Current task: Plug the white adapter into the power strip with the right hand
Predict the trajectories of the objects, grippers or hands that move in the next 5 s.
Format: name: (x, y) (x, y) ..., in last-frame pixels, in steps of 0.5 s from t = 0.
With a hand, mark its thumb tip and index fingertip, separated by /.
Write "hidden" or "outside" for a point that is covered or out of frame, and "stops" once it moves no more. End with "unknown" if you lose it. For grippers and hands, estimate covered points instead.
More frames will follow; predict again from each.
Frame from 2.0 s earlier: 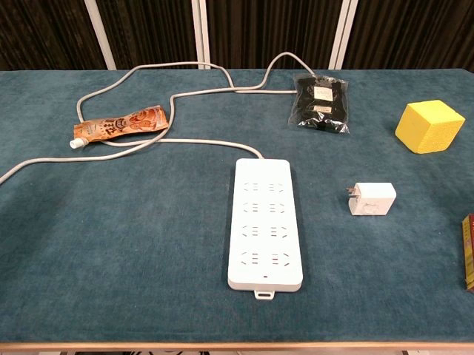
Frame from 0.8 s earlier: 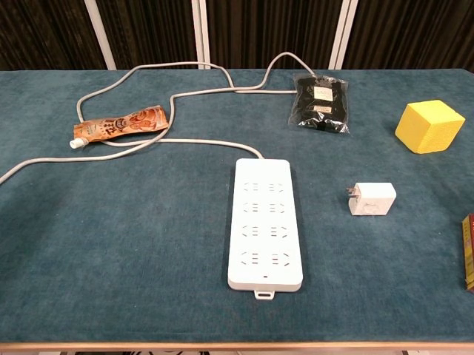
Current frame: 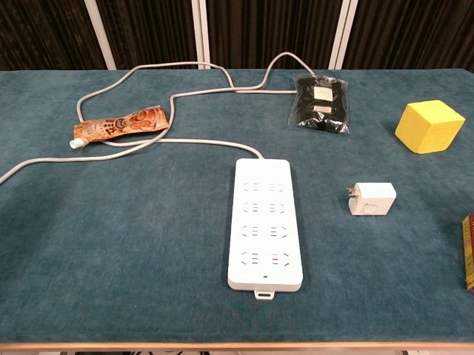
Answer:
white plug adapter: (373, 199) (373, 199) (373, 199) (373, 199) (373, 199) (373, 199) (373, 199) (370, 198) (360, 195) (348, 195) (347, 195)
right robot hand: outside (473, 237)/(447, 187) (473, 246)/(430, 194) (458, 244)/(413, 193) (455, 241)/(411, 193) (447, 245)/(403, 196) (442, 243)/(400, 196) (431, 244)/(392, 196) (418, 238)/(378, 191) (402, 227)/(361, 179) (390, 201)/(356, 156)

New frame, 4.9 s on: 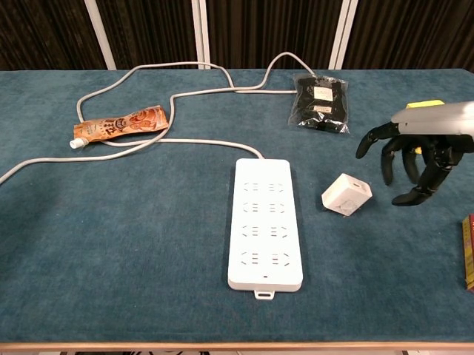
white plug adapter: (347, 195) (347, 195) (347, 195) (347, 195) (347, 195) (347, 195) (345, 196) (342, 190) (344, 181) (330, 167) (326, 166)
right robot hand: (393, 202)/(358, 157) (370, 192)/(348, 148) (358, 200)/(342, 162) (356, 200)/(344, 169) (353, 201)/(344, 175) (349, 202)/(344, 176) (344, 203)/(342, 178) (340, 196)/(339, 172) (342, 188)/(340, 164) (329, 174)/(325, 151) (324, 173)/(314, 149)

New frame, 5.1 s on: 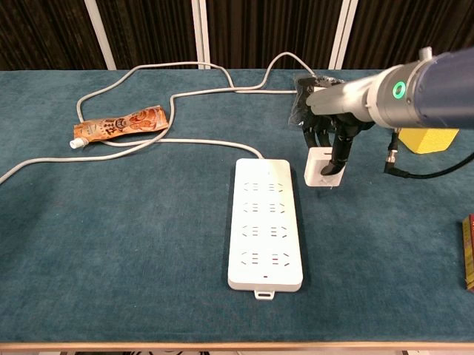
white plug adapter: (325, 166) (306, 149) (289, 155) (286, 160) (288, 163) (286, 167) (287, 168) (287, 172) (286, 176) stops
right robot hand: (323, 173)/(313, 149) (301, 155)/(294, 131) (284, 161)/(278, 137) (281, 165)/(276, 141) (283, 169)/(278, 145) (280, 172)/(276, 149) (282, 174)/(277, 150) (282, 177)/(277, 152) (279, 181)/(275, 157) (278, 183)/(274, 158) (276, 186)/(270, 160)

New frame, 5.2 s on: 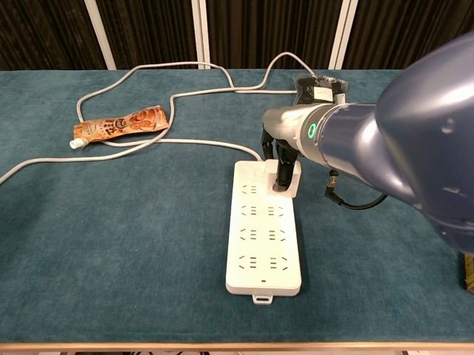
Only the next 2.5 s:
right robot hand: (276, 188)/(269, 161) (275, 189)/(268, 163) (277, 192)/(269, 164) (281, 194)/(269, 166) (302, 165)/(286, 140) (369, 119)/(350, 91)

